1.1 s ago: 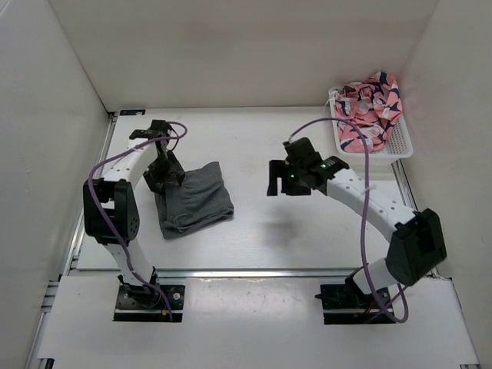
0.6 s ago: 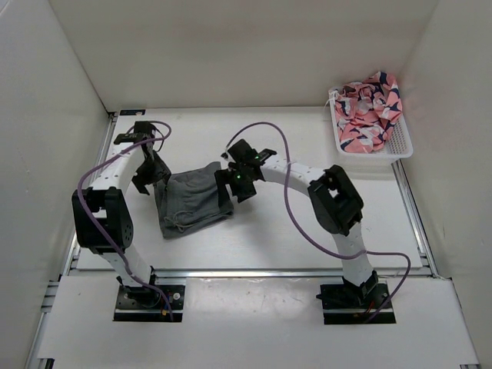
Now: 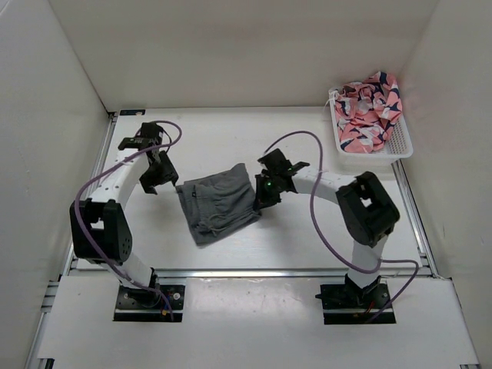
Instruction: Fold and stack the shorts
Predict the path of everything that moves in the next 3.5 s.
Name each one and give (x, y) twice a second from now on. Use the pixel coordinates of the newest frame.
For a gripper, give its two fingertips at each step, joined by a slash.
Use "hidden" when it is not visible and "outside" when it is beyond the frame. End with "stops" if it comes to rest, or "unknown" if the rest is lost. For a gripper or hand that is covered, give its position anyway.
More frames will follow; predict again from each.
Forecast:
folded gray shorts: (219, 203) (224, 204) (217, 204) (202, 201) (196, 202) (211, 199) (230, 191) (230, 191)
robot's left gripper: (157, 192)/(174, 184) (201, 190)/(221, 186) (201, 190)/(202, 190) (187, 188)/(188, 188) (167, 203)/(188, 193) (181, 199)/(195, 193) (190, 177)/(212, 171) (141, 153)/(168, 141)
robot's right gripper: (253, 208)/(255, 208) (253, 190)/(271, 191) (248, 181)/(248, 181) (251, 175)/(251, 175) (214, 187)/(216, 186) (236, 193)/(236, 193) (252, 176)/(276, 181) (318, 163)/(346, 171)

